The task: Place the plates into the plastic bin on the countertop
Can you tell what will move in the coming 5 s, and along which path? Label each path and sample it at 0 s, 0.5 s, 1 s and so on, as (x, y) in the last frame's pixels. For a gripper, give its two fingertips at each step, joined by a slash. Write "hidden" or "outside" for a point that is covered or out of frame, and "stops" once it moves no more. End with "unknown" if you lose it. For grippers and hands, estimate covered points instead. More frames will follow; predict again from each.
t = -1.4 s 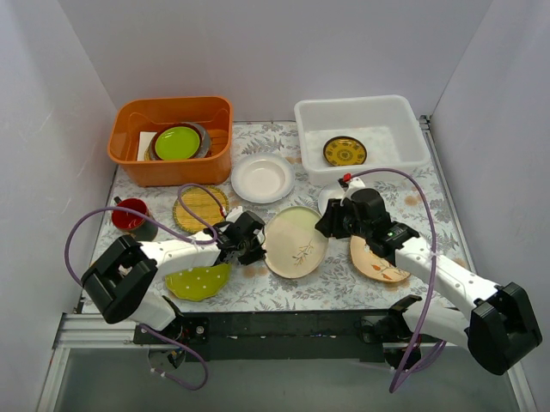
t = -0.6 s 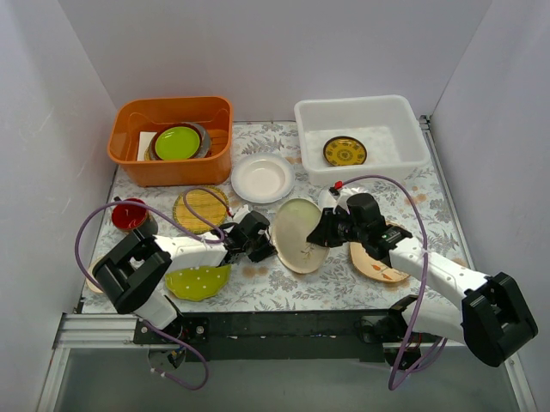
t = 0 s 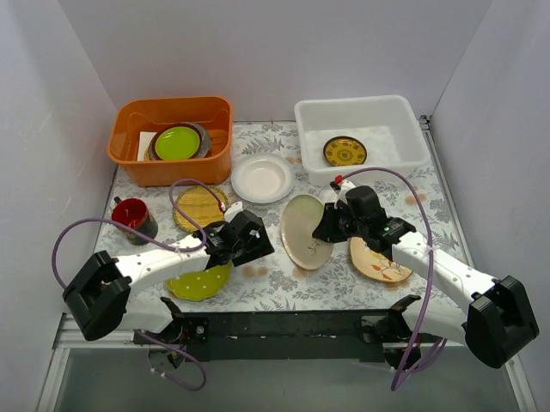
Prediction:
cream and green plate with sprig: (308, 232) (317, 198) (325, 164) (335, 135) (349, 129) (356, 128) (352, 132) (349, 145) (344, 150) stops
small yellow plate with dark rim: (345, 152) (345, 152) (345, 152) (345, 152) (345, 152) (345, 152) (345, 152) hidden hidden hidden (356, 150)
robot's left gripper: (252, 257)/(272, 249) (248, 237)/(275, 226) (243, 235)/(271, 225) (244, 237)/(272, 226) (252, 239)/(279, 228) (257, 239)/(284, 229) (259, 237)/(286, 227) (262, 239)/(289, 228) stops
robot's right gripper: (313, 233)/(315, 233) (308, 209)/(311, 208) (314, 177)/(316, 177) (347, 136)/(349, 136) (355, 131)/(357, 132) (361, 129)/(362, 131) (359, 133)/(360, 134) (356, 148)/(357, 149) (350, 150)/(356, 158) (353, 153)/(364, 162) (359, 154)/(377, 163)

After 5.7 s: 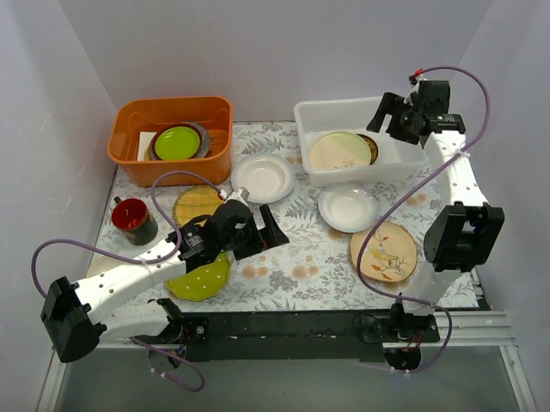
tan plate with bird pattern: (383, 251) (383, 251) (383, 251) (383, 251) (383, 251) (383, 251) (383, 252) (380, 257) (372, 270) (359, 278) (338, 268)
robot's left gripper: (261, 249)/(288, 239) (268, 264)/(296, 257) (281, 268)/(310, 262) (307, 268)/(335, 264) (331, 268)/(354, 264) (349, 268)/(364, 265) (358, 267)/(362, 265) (356, 268)/(359, 267) (351, 279)/(353, 278) (331, 291)/(334, 290) (311, 282)/(314, 281)
robot's right gripper: (367, 128)/(392, 136) (359, 159)/(385, 163) (357, 189)/(380, 192) (357, 200)/(379, 202) (357, 204)/(379, 207) (357, 207)/(379, 210) (356, 211)/(377, 214) (356, 212)/(377, 215) (355, 212)/(377, 215) (354, 217)/(374, 221) (350, 219)/(369, 221)

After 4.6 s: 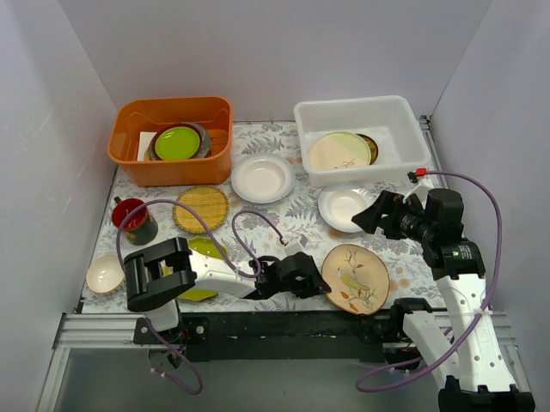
tan plate with bird pattern: (355, 279) (332, 263) (310, 250) (311, 244) (314, 244) (317, 246) (319, 226) (322, 199) (325, 172) (344, 137) (351, 123)
robot's left gripper: (327, 289)/(330, 288) (304, 277)/(307, 276) (281, 262)/(284, 262) (281, 259)/(284, 258) (290, 258)/(293, 258) (281, 258)/(290, 256) (265, 239)/(292, 230) (253, 246)/(289, 242) (238, 256)/(274, 252) (226, 267)/(262, 263) (221, 270)/(257, 266)
robot's right gripper: (353, 217)/(374, 220) (348, 220)/(367, 222) (340, 223)/(356, 224) (334, 232)/(345, 232) (336, 235)/(338, 235) (337, 236)/(337, 236) (339, 236)/(339, 236) (342, 214)/(342, 214) (347, 165)/(347, 165) (369, 134)/(369, 134) (373, 123)/(373, 123)

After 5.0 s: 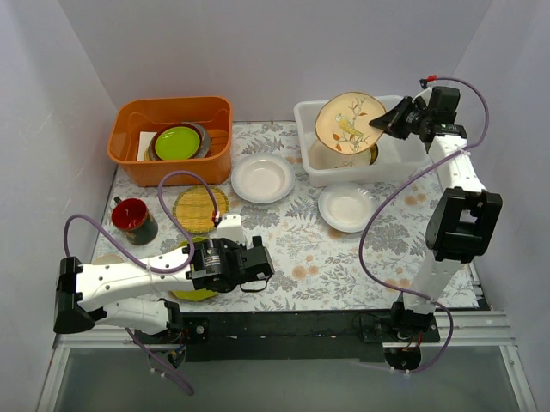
tan plate with bird pattern: (351, 123) (352, 127) (343, 146) (340, 150) stops
robot's left gripper: (221, 270)/(257, 266) (227, 271)/(263, 267) (233, 271)/(268, 266) (234, 273)/(269, 268) (234, 274)/(268, 269) (231, 277)/(266, 273) (230, 279)/(265, 277) (221, 277)/(256, 272) (222, 277)/(257, 273) (229, 277)/(264, 272) (230, 276)/(265, 271)
robot's right gripper: (373, 123)/(373, 123) (373, 128)/(373, 128) (362, 145)/(362, 145) (358, 150)/(360, 151) (355, 146)/(366, 155) (362, 143)/(376, 153) (376, 120)/(394, 130) (344, 128)/(364, 131) (323, 184)/(341, 183) (309, 231)/(326, 228) (298, 253)/(315, 250)

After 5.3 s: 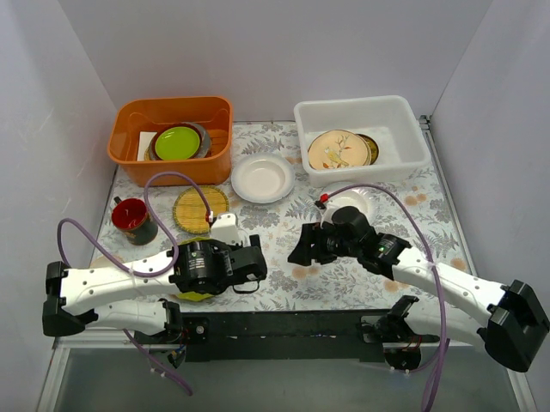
green polka-dot plate: (197, 269) (197, 269) (197, 269) (197, 269) (197, 269) (196, 269) (195, 269) (193, 267) (204, 268) (233, 266) (257, 248)
robot's left gripper: (225, 270)/(260, 265) (231, 250)/(265, 245) (241, 225)/(272, 222) (234, 205)/(260, 196) (220, 206)/(245, 195) (213, 213)/(238, 203) (206, 205)/(233, 196) (203, 203)/(230, 194) (200, 204)/(228, 195) (202, 214)/(229, 205) (206, 228)/(232, 218)
robot's right gripper: (288, 258)/(304, 255) (274, 266)/(288, 262) (271, 267)/(284, 262) (274, 278)/(287, 274) (244, 283)/(256, 279) (224, 269)/(235, 267) (219, 264)/(228, 263) (221, 261)/(221, 261) (235, 262)/(235, 262) (264, 262)/(264, 262) (289, 244)/(289, 244)

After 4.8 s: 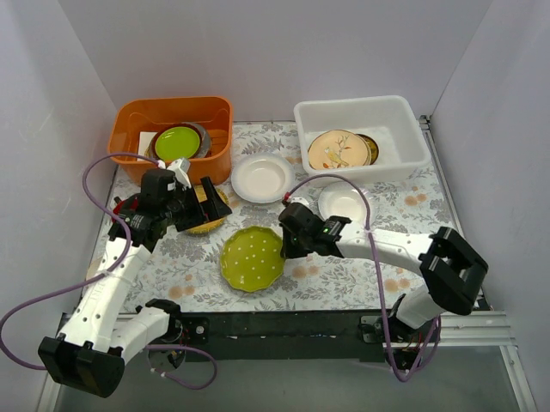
green polka-dot plate: (253, 258) (260, 240) (262, 241) (260, 239) (260, 239) (260, 237) (258, 231) (257, 229) (257, 229) (262, 232) (266, 239)
robot's left gripper: (204, 219)/(231, 210) (210, 233)/(235, 223) (223, 240)/(242, 230) (234, 240)/(241, 235) (237, 237)/(240, 235) (236, 235)/(239, 232) (234, 230)/(237, 228) (233, 228)/(236, 225) (233, 227)/(236, 225) (233, 227)/(237, 225) (223, 227)/(241, 218)
robot's right gripper: (282, 254)/(282, 254) (295, 237)/(295, 237) (295, 239)/(295, 239) (292, 236)/(292, 236) (286, 238)/(295, 238) (283, 232)/(294, 233) (283, 231)/(293, 232) (282, 237)/(289, 238) (281, 235)/(282, 236) (286, 232)/(287, 232) (295, 241)/(298, 241)

